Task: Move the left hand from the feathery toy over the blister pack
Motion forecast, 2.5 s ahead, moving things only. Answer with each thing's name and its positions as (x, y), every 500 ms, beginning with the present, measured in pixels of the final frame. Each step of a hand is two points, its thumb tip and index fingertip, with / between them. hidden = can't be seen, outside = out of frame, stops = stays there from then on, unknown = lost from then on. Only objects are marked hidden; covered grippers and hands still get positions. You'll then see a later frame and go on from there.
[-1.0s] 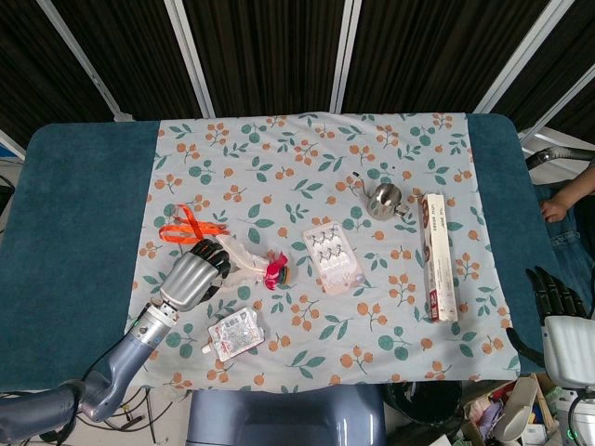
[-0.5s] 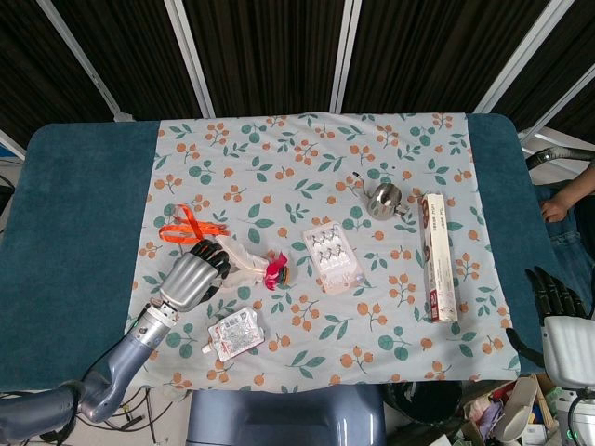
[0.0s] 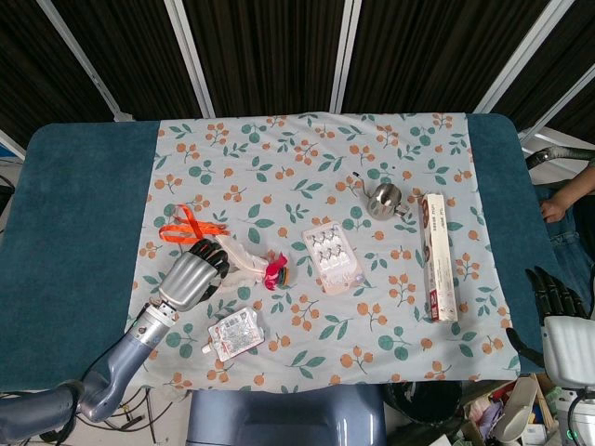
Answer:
feather shuttlecock toy: (252, 265) (257, 265) (269, 263) (284, 262) (292, 266) (294, 263)
left robot hand: (219, 282)/(222, 277) (225, 280)/(230, 274) (242, 277)/(252, 268) (272, 277)/(289, 264) (296, 282)/(319, 266) (298, 278)/(329, 249)

